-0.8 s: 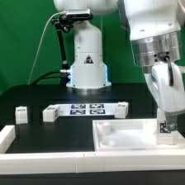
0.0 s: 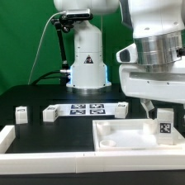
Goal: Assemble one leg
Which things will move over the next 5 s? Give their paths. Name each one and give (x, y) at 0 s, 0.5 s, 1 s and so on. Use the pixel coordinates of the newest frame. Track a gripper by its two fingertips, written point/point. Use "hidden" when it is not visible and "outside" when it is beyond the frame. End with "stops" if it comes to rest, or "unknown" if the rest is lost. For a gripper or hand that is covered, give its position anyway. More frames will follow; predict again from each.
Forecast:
gripper: (156, 119)/(183, 124) (149, 122)/(183, 122) (152, 123)/(175, 122) (154, 123)/(170, 123) (154, 122)/(166, 125) (158, 121)/(162, 125) (162, 120)/(161, 126) (160, 118)/(166, 129) (155, 118)/(179, 125) (152, 120)/outside (147, 122)/(182, 120)

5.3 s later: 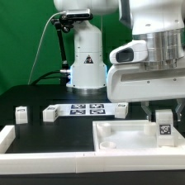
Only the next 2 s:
white table leg with tags: (165, 128) (161, 128) (161, 128) (163, 129) (159, 129)
white square tabletop: (138, 136) (136, 136) (134, 136) (136, 136) (133, 135)
gripper: (154, 122)/(175, 120) (155, 121)/(170, 121) (156, 120)/(167, 123) (163, 120)/(166, 124) (165, 120)/(161, 125)

